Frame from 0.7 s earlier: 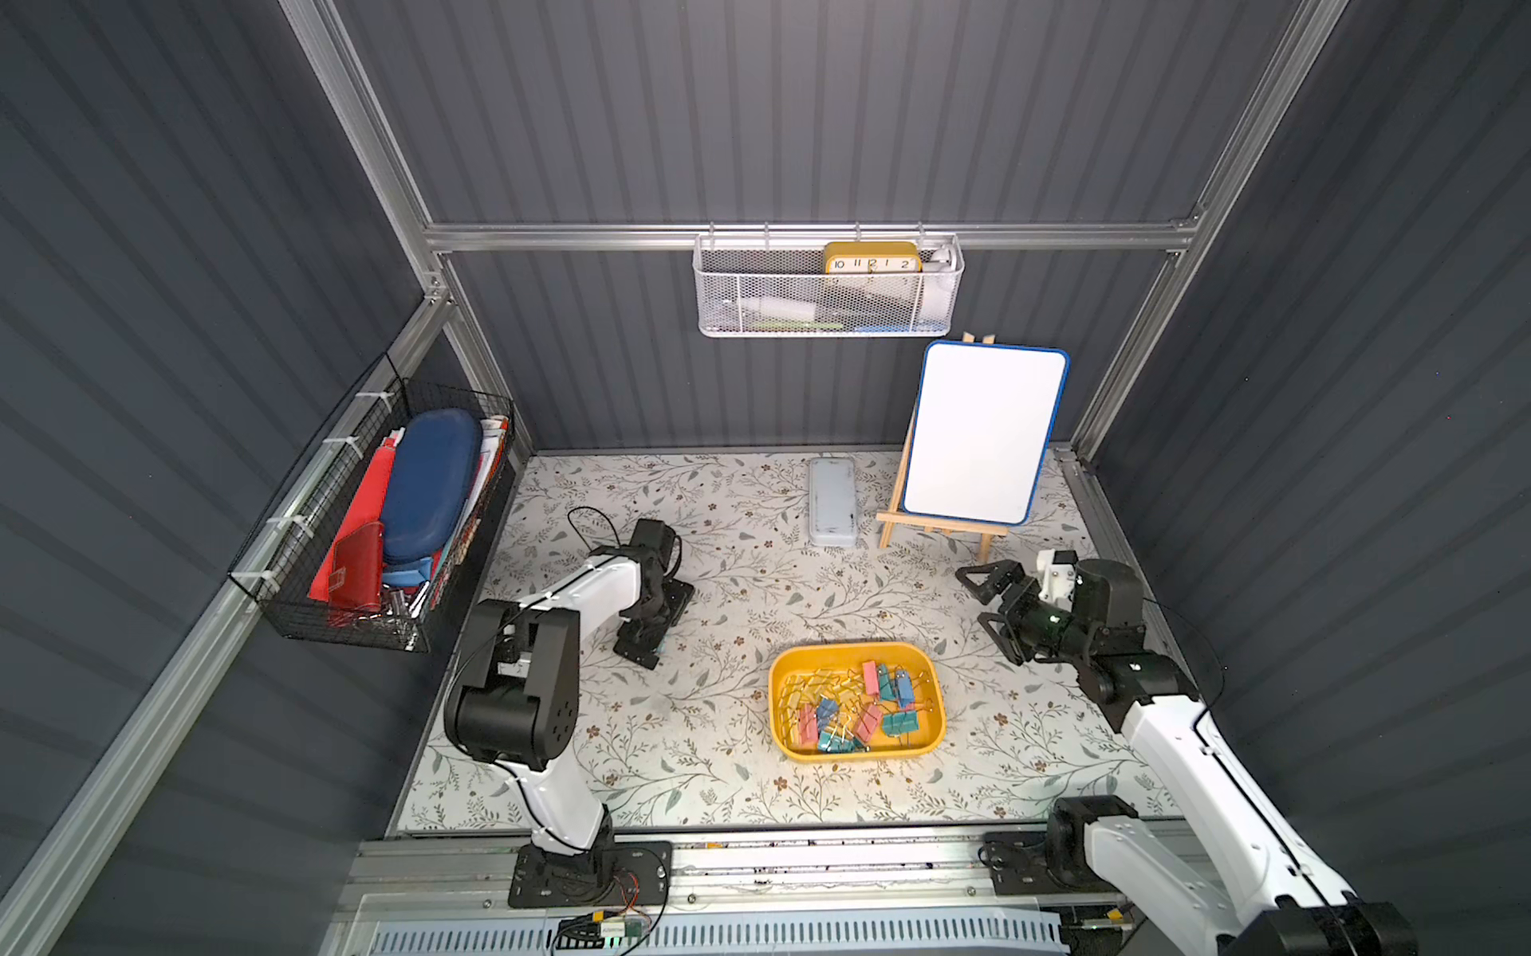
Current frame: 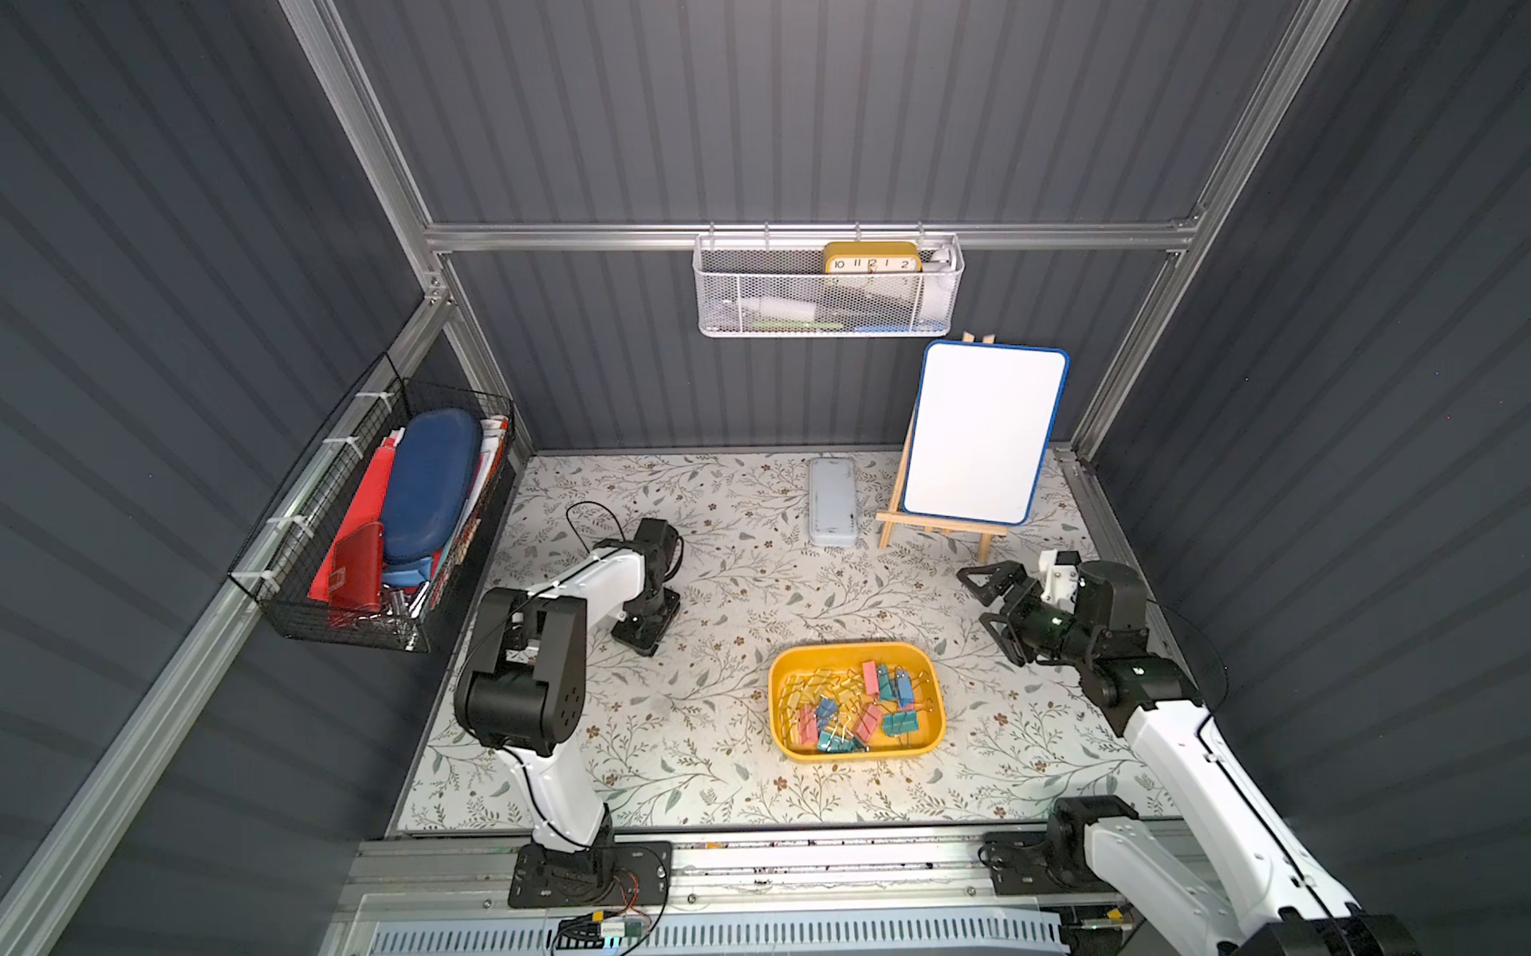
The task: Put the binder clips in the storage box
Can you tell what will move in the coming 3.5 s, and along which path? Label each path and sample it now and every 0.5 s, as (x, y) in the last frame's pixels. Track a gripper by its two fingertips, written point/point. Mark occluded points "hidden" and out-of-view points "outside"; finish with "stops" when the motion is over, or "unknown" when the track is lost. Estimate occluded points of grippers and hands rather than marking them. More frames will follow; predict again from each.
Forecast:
robot's left gripper: (643, 651)/(657, 627) (684, 598)/(705, 577) (801, 631)/(830, 622) (836, 683)/(867, 680) (797, 646)/(858, 632) (604, 569)/(662, 540) (543, 538)/(600, 517) (548, 531)/(604, 523)
robot's right gripper: (960, 574)/(981, 614) (960, 573)/(981, 614) (955, 574)/(976, 616) (953, 574)/(975, 616) (964, 573)/(992, 613) (1014, 572)/(1067, 599) (1000, 573)/(1056, 588) (998, 565)/(1054, 578)

